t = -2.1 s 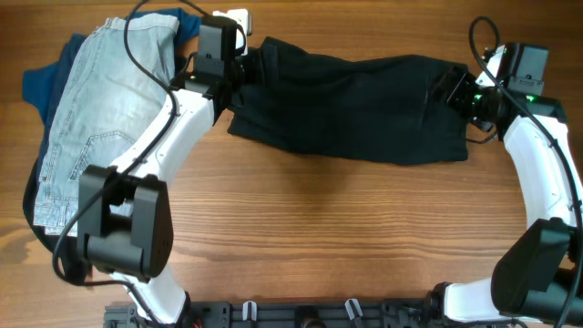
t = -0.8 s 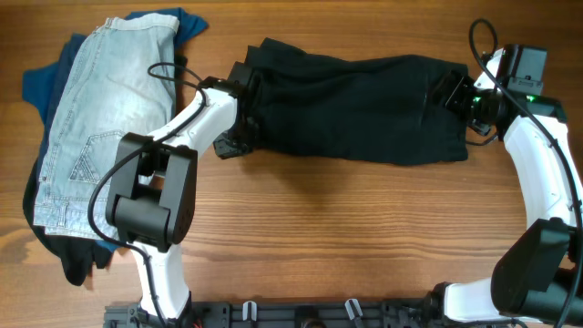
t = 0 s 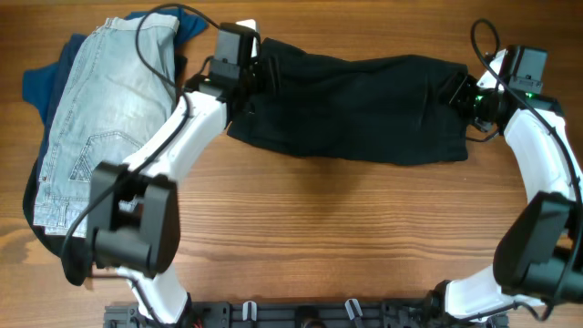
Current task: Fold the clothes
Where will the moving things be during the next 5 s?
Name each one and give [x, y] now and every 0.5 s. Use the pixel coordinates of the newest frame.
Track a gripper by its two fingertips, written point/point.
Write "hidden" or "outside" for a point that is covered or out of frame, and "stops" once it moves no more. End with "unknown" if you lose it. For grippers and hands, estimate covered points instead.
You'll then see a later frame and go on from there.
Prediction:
black shorts: [353, 108] [353, 108] [353, 108] [351, 109] [356, 111] [381, 128] [359, 129] [330, 128] [317, 124] [304, 129] [304, 129]
robot's left gripper: [252, 70]/[279, 67] [259, 95]/[280, 93] [259, 95]/[279, 92] [259, 96]/[277, 93] [259, 105]/[276, 103] [288, 126]/[306, 127] [293, 129]/[312, 130] [274, 121]/[314, 120] [217, 96]/[257, 79] [202, 96]/[241, 77] [202, 96]/[241, 79]
robot's right gripper: [436, 89]/[463, 108] [451, 98]/[482, 115] [444, 111]/[463, 121] [444, 115]/[444, 115] [455, 100]/[455, 101] [472, 116]/[472, 116] [374, 101]/[375, 101] [344, 98]/[344, 98] [321, 91]/[321, 91] [282, 107]/[311, 106] [334, 152]/[338, 153]

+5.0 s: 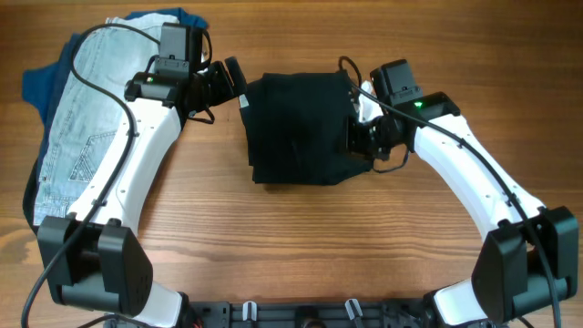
black shorts: [304, 129] [304, 129] [303, 121] [302, 115] [302, 115] [304, 112] [309, 106] [312, 102] [314, 99] [321, 95] [346, 86]
robot's left gripper: [202, 96]/[241, 79] [201, 98]/[241, 81] [201, 101]/[241, 84] [201, 101]/[241, 84] [201, 104]/[241, 87] [193, 109]/[233, 91] stops
robot's right gripper: [334, 150]/[336, 151] [359, 172]/[359, 173] [358, 152]/[359, 152] [379, 85]/[391, 90] [312, 136]/[337, 154] [273, 167]/[307, 180] [300, 164]/[300, 164] [364, 115]/[365, 115] [338, 121]/[365, 144] [304, 126]/[325, 158] [320, 125]/[320, 125]

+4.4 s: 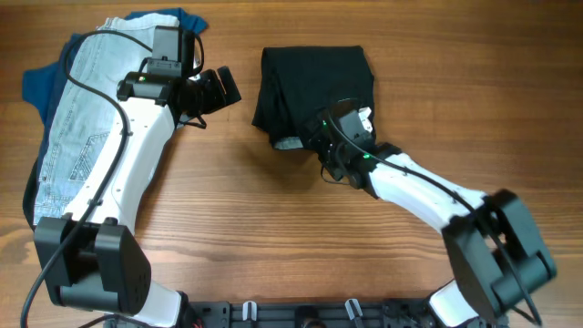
black shorts: [316, 97] [341, 88] [367, 78] [411, 82] [461, 91] [500, 98] [502, 99] stops
robot's right gripper: [303, 124]/[326, 155] [313, 121]/[320, 133] [372, 103]/[372, 103] [487, 100]/[488, 101] [498, 102]/[522, 128] [463, 134]/[469, 153] [408, 109]/[438, 112] [429, 109]/[433, 109] [426, 115]/[428, 116] [425, 125]/[426, 125] [458, 132]/[459, 132]

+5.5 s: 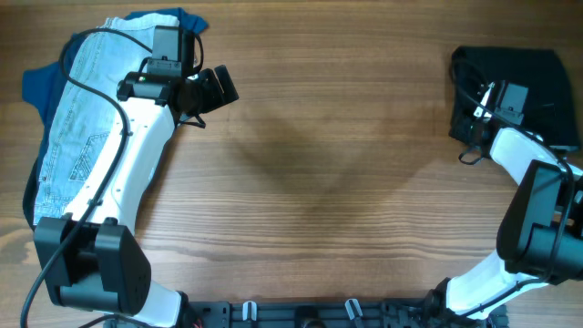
robot's left gripper: [189, 107]/[229, 89] [189, 107]/[229, 89] [189, 107]/[229, 89] [178, 100]/[221, 82] [159, 105]/[211, 101] [159, 122]/[211, 122] [159, 97]/[212, 98] [138, 92]/[196, 96] [148, 155]/[200, 161] [155, 167]/[205, 172] [147, 161]/[199, 167]
robot's right gripper: [466, 127]/[466, 127] [473, 119]/[473, 119] [464, 118]/[472, 123] [478, 76]/[519, 92] [490, 72]/[537, 87] [473, 83]/[513, 99] [464, 92]/[501, 109] stops

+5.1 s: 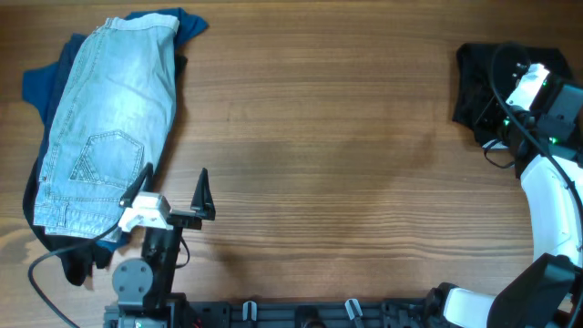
robot's left gripper: [150, 164]/[200, 168] [158, 174]/[202, 173] stops
robot's right gripper: [464, 92]/[501, 109] [464, 92]/[501, 109] [464, 92]/[501, 109] [464, 92]/[501, 109] [458, 77]/[504, 89] [407, 124]/[465, 102] [394, 169]/[444, 151] [392, 177]/[441, 160] stops

